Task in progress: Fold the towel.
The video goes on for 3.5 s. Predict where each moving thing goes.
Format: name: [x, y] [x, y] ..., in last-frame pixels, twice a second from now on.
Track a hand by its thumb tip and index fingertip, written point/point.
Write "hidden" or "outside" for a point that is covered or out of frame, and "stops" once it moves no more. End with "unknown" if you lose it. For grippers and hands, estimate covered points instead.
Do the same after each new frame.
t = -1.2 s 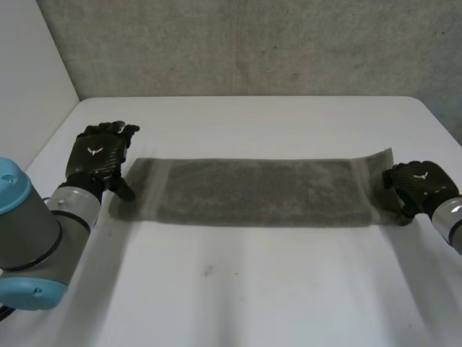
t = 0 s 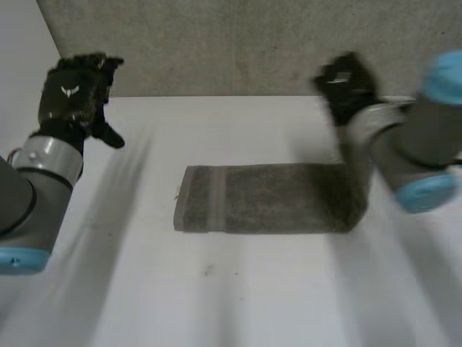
gray towel: [285, 194] [250, 196] [250, 196] [250, 196] [264, 199] [262, 203] [254, 206] [247, 210]
left hand: [121, 144]/[121, 61] [137, 128]/[133, 43] [160, 163]/[163, 87] [180, 189]/[188, 119] [178, 184]/[185, 112] [188, 191]/[196, 121] [202, 201]/[211, 132] [215, 212]/[225, 144]
right hand: [331, 105]/[317, 85] [207, 214]/[190, 186] [301, 205]/[277, 156] [329, 223]/[315, 189] [344, 218]/[332, 186] [330, 213]/[316, 175] [307, 210]/[291, 161] [284, 207]/[266, 147]

